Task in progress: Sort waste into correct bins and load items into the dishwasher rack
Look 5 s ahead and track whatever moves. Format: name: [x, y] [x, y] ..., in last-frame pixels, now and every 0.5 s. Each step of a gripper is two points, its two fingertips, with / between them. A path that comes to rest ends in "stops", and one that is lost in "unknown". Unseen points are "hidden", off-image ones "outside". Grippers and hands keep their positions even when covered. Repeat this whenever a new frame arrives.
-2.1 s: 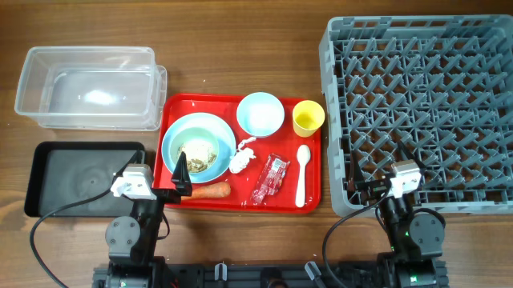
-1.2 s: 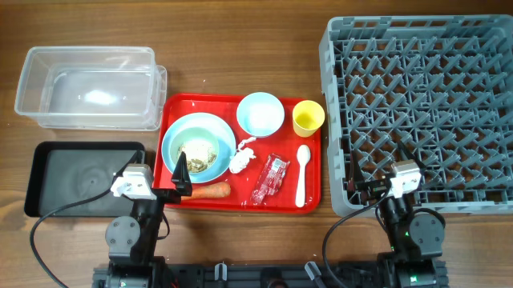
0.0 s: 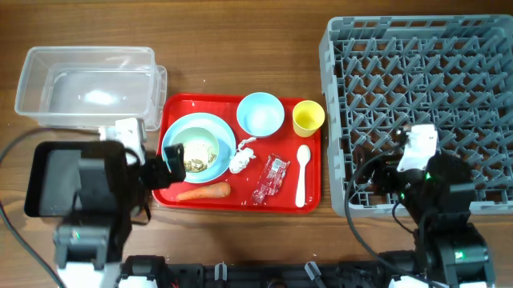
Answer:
crumpled white napkin: [242, 157] [242, 157] [242, 157] hidden hidden [244, 156] [243, 154] hidden hidden [131, 95] [131, 95]
robot's left gripper: [139, 154]/[181, 148] [177, 137]/[213, 132] [224, 151]/[259, 161] [236, 160]/[253, 164] [238, 163]/[245, 165] [238, 158]/[242, 159] [207, 113]/[207, 113] [104, 85]/[130, 73] [199, 115]/[226, 114] [254, 176]/[282, 190] [273, 190]/[273, 191]

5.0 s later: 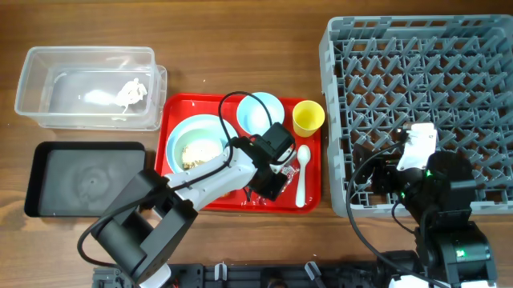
red wrapper: [274, 180] hidden hidden [126, 93] stops
pale green bowl: [199, 152] [199, 152] [199, 152] [199, 152] [199, 152] [199, 152] [171, 151] [135, 158] [129, 156] [124, 153] [119, 150]
rice and food scraps: [200, 157] [200, 157] [200, 157] [200, 157] [200, 157] [200, 157] [172, 156] [135, 163] [129, 170] [123, 177] [119, 183]
robot's left gripper: [273, 190]/[273, 191] [228, 132]/[228, 132] [108, 85]/[123, 78] [187, 119]/[206, 118] [213, 151]/[230, 152] [223, 152]/[223, 152] [197, 142]/[197, 142] [151, 138]/[152, 138] [124, 149]/[124, 149] [122, 147]/[122, 147] [122, 146]/[122, 146]

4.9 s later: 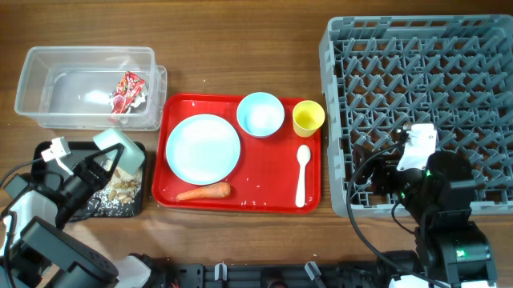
pale green bowl: [119, 150] [119, 150] [120, 150] [163, 147] [205, 143] [212, 154] stops
yellow cup: [308, 118] [308, 118] [308, 118] [308, 118] [308, 118] [308, 118] [308, 118] [306, 120] [305, 134] [291, 113] [299, 128]
robot's left gripper: [122, 146]/[122, 146] [121, 147]/[121, 147] [122, 146]/[122, 146] [137, 142]/[137, 142] [214, 141]/[214, 141] [230, 154]/[245, 156] [265, 98]/[288, 106] [292, 119]/[309, 122] [293, 134]/[293, 134] [278, 112]/[279, 112] [288, 128]/[288, 128]
robot's right gripper: [356, 147]/[398, 145] [356, 147]/[398, 145] [356, 147]/[398, 145] [356, 147]/[398, 145] [356, 147]/[398, 146] [356, 148]/[398, 146] [356, 150]/[398, 149] [356, 150]/[397, 149] [356, 151]/[397, 149] [355, 134]/[397, 132] [305, 151]/[325, 122]

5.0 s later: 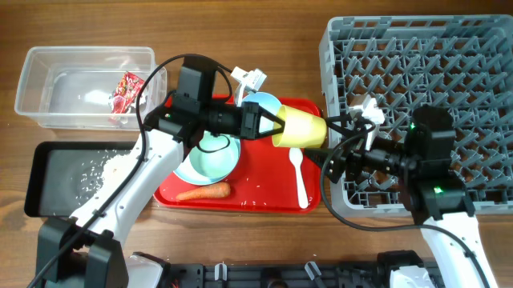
yellow cup: [299, 128] [300, 132] [300, 130] [327, 119] [428, 111] [463, 157] [458, 163] stops
light blue bowl: [261, 114] [261, 114] [261, 114] [261, 114] [261, 114] [261, 114] [261, 115] [266, 116] [277, 113] hidden [497, 76]
robot's left gripper: [288, 128]/[288, 128] [290, 131]/[290, 131] [290, 133]/[291, 133] [248, 135]/[266, 130] [175, 134]/[200, 125] [172, 137]/[201, 127] [163, 146]/[194, 134] [139, 154]/[168, 135] stops
robot's right gripper: [305, 151]/[325, 122] [303, 159]/[311, 121] [305, 153]/[309, 128] [315, 137]/[330, 126] [438, 117]/[463, 131] [454, 134]/[484, 167] [321, 96]/[355, 92] [286, 119]/[292, 119] [341, 66]/[342, 66] outside [488, 91]/[495, 93]

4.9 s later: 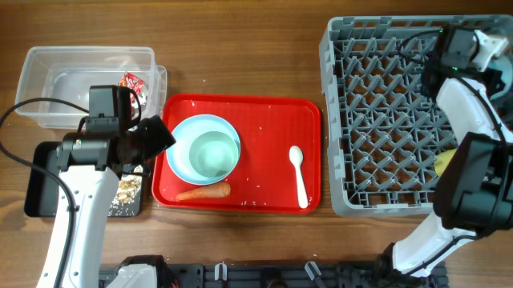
pale green bowl: [214, 155] [214, 155] [216, 152] [233, 138] hidden hidden [423, 55] [396, 64] [391, 65] stops
light blue bowl: [497, 76] hidden [456, 87] [456, 87] hidden hidden [456, 87] stops
light blue plate: [203, 149] [203, 149] [203, 149] [219, 147] [224, 146] [224, 146] [224, 146] [224, 146] [224, 146] [224, 146] [280, 86]
robot's left gripper: [139, 154]/[168, 135] [138, 154]/[169, 133] [106, 178]/[138, 147] stops
robot's right gripper: [503, 86]/[504, 86] [437, 58]/[469, 65] [231, 144]/[246, 138] [252, 139]/[252, 139] [423, 40]/[423, 40] [476, 47]/[476, 47] [415, 64]/[430, 59] [389, 80]/[410, 77] [315, 82]/[344, 77] [251, 149]/[270, 145] [273, 129]/[274, 129]

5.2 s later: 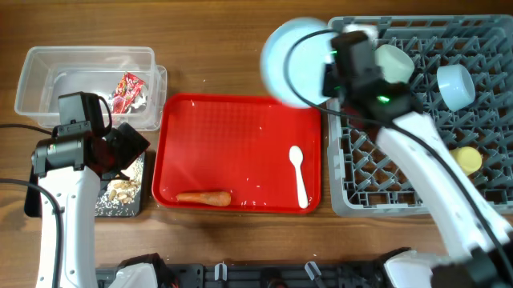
light blue plate: [302, 62] [386, 59] [376, 67] stops
white plastic spoon: [299, 176] [299, 176] [299, 176] [299, 176] [298, 176] [310, 165] [356, 129] [350, 150] [345, 164] stops
carrot: [204, 198] [204, 198] [204, 198] [204, 198] [204, 198] [204, 198] [204, 198] [204, 198] [205, 196] [206, 184] [206, 182]
robot's left gripper: [107, 177]/[138, 145] [107, 177]/[138, 145] [107, 177]/[138, 145] [107, 176]/[138, 145] [107, 176]/[138, 145] [107, 176]/[138, 145] [124, 173]/[153, 141] [176, 197]/[200, 164] [208, 206]/[229, 172] [208, 198]/[224, 171] [210, 190]/[217, 179]
robot's right gripper: [350, 65]/[350, 65] [418, 68]/[418, 68] [354, 84]/[381, 84] [282, 152]/[310, 150] [285, 159]/[301, 157] [288, 157]/[299, 156] [358, 105]/[372, 105] [340, 116]/[367, 116] [346, 112]/[374, 111] stops

